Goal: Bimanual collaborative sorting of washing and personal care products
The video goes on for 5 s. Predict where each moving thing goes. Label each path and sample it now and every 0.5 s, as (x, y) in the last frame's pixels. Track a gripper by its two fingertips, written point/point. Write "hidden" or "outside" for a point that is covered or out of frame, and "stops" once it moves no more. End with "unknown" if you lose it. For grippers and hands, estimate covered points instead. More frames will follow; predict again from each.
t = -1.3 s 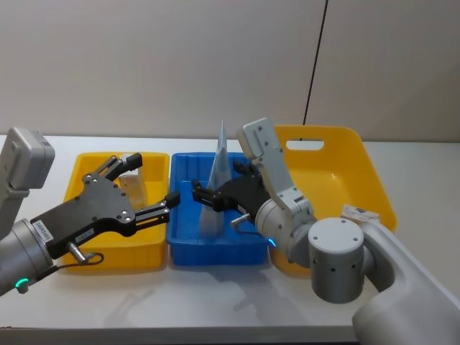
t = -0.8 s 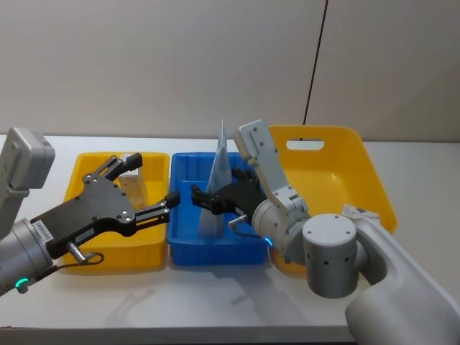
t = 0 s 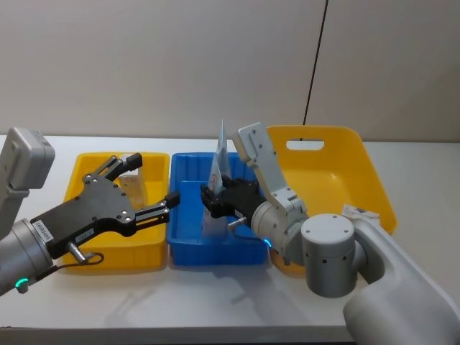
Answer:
white and light blue cleanser tube: (215, 201) (217, 199) (219, 191) (227, 162) (248, 120) (278, 84) (303, 92) (314, 126) (318, 165) (325, 160) (323, 161)
robot's right gripper: (203, 186)/(221, 177) (210, 184)/(216, 181) (213, 177)/(218, 175) (225, 142)/(230, 140) (249, 90)/(254, 89) (286, 58)/(291, 57) (314, 65)/(319, 64) (325, 83)/(330, 82) (319, 93)/(341, 87) (310, 98)/(351, 87) (310, 100)/(353, 88)

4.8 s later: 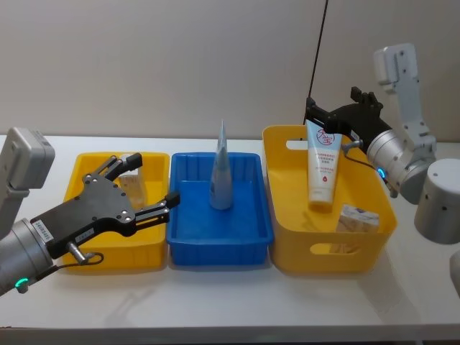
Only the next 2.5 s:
robot's right gripper: (310, 99)/(353, 88) (307, 102)/(350, 90) (293, 115)/(333, 99) (278, 138)/(314, 116) (258, 174)/(286, 141) (243, 209)/(265, 166)

